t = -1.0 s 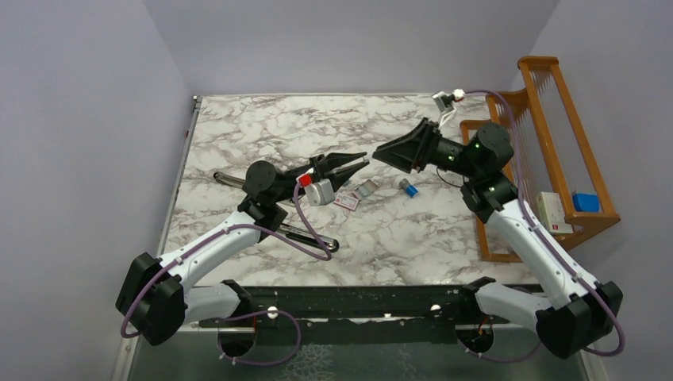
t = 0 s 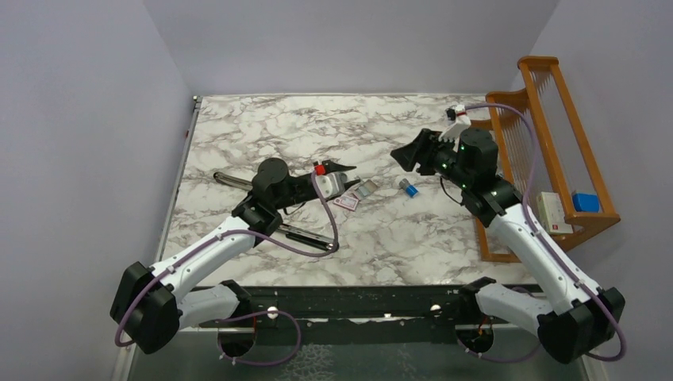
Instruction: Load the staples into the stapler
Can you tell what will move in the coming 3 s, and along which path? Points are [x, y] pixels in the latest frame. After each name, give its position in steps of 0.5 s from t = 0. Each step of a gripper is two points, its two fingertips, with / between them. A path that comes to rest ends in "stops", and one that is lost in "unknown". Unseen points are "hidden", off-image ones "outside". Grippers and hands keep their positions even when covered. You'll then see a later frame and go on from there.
robot's left gripper: [357, 168]/[361, 179] [313, 135]/[335, 147] [278, 137]/[304, 140] [276, 137]/[303, 140] [276, 137]/[303, 140] [276, 136]/[303, 140] [275, 123]/[305, 128]
robot's right gripper: [393, 152]/[408, 153] [366, 159]/[380, 156] [350, 175]/[361, 169] [353, 181]/[363, 174] [354, 182]/[359, 178] [355, 181]/[357, 179] [348, 160]/[351, 158]

